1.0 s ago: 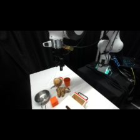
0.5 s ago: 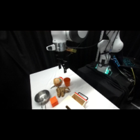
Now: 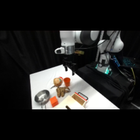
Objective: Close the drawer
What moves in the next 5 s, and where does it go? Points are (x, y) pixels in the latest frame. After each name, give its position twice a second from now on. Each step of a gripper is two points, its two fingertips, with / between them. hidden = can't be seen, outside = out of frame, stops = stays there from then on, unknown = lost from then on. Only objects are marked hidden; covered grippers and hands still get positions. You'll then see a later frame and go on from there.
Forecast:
wooden drawer with red front and black handle: (80, 99) (80, 99) (80, 99) (80, 99) (80, 99) (80, 99) (80, 100) (79, 101) (77, 102) (76, 103) (76, 103)
black two-finger gripper: (66, 71)/(73, 75) (73, 76)/(80, 81) (75, 81)/(83, 86) (77, 86)/(86, 91) (78, 90)/(87, 95) (76, 92)/(84, 97) (75, 93)/(83, 99) (74, 95)/(82, 101) (72, 96)/(80, 102) (70, 95)/(78, 101) (68, 89)/(75, 95)

